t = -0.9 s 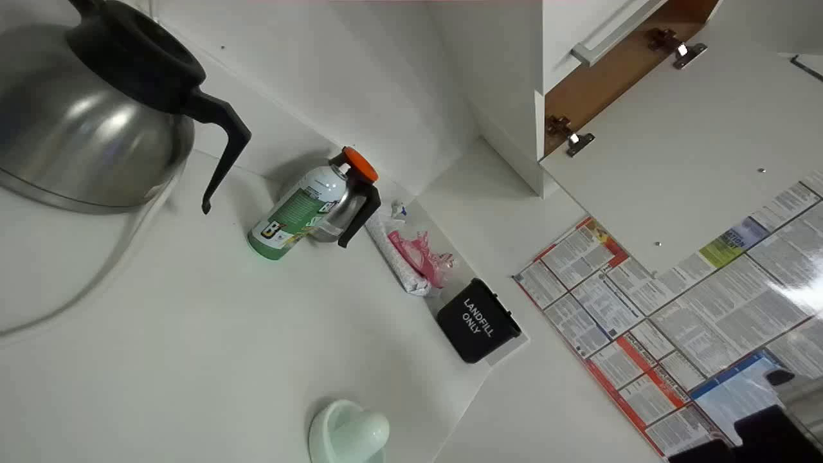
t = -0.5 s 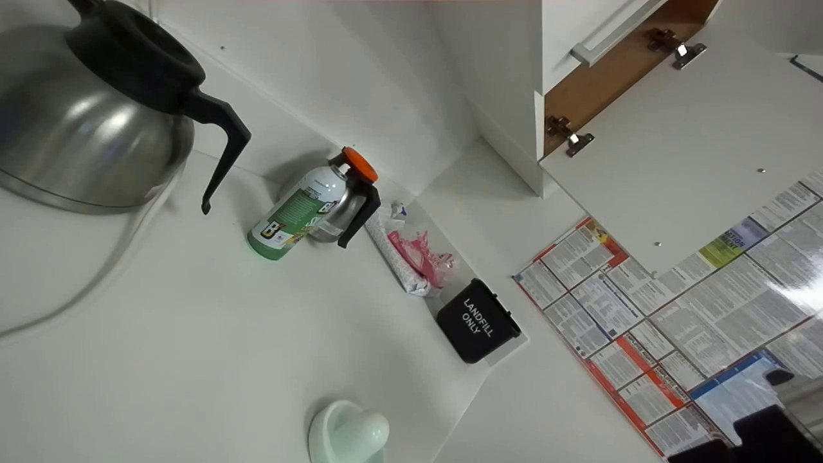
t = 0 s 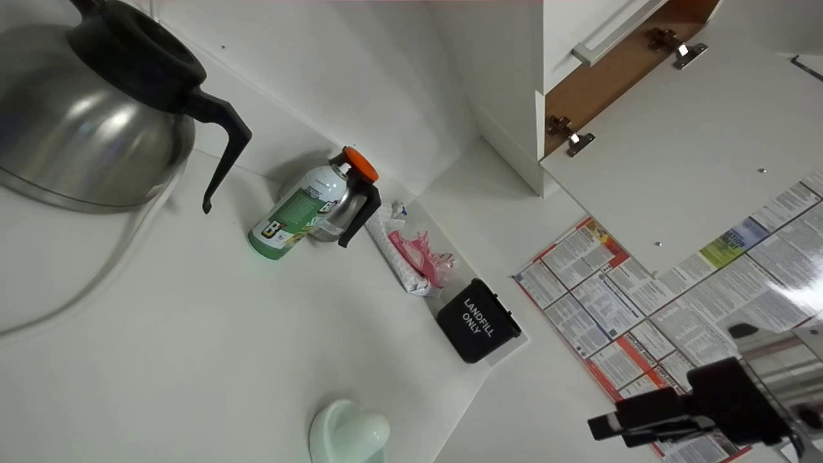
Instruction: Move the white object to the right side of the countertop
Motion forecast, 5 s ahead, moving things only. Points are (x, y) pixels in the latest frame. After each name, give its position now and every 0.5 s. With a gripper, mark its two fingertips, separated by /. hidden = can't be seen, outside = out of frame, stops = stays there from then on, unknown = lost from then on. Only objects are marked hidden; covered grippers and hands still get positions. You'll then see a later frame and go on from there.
white round object with handle: (347, 436) (347, 436) (347, 436) (347, 436) (343, 436) (395, 387) (475, 341) (485, 333) (465, 345) (447, 358) (436, 365)
gripper: (621, 436)/(592, 430) (507, 389)/(474, 389) (426, 406)/(385, 411) (375, 437)/(331, 452) (359, 436)/(332, 447) (396, 395)/(372, 397) (480, 345)/(465, 337) (490, 336)/(478, 329) (470, 351)/(459, 344) (450, 367)/(438, 360) (455, 362)/(433, 349)

